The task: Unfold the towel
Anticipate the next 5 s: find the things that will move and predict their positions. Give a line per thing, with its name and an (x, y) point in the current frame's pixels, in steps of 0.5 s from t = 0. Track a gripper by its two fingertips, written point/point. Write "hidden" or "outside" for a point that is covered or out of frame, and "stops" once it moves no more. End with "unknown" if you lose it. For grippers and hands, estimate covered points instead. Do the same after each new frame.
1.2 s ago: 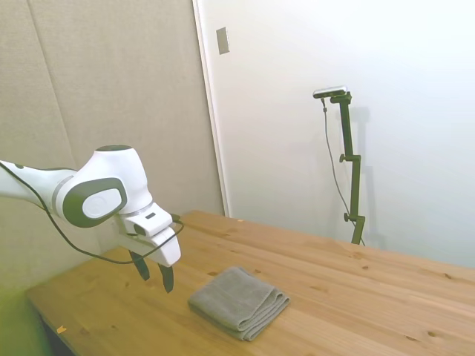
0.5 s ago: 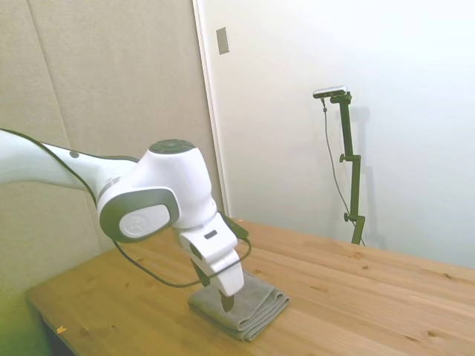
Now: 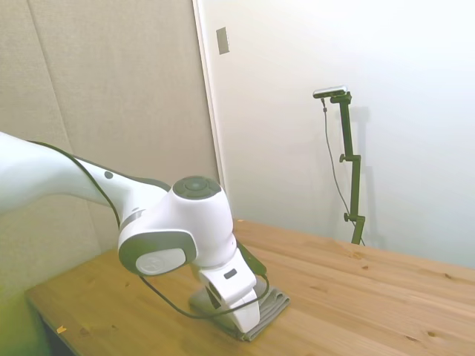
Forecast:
gray towel: (239, 303) (239, 303) (239, 303) (239, 303) (239, 303) (239, 303) (239, 302) (239, 301) (240, 300) (230, 291) (223, 289)
gripper: (241, 335)/(221, 307) (243, 335)/(223, 308) (238, 330)/(217, 303) (234, 333)/(214, 306) (237, 334)/(216, 307) (234, 330)/(219, 312) (231, 323)/(224, 315) (234, 308)/(233, 307) (219, 267)/(219, 267) (193, 245)/(193, 245) (165, 253)/(165, 253)

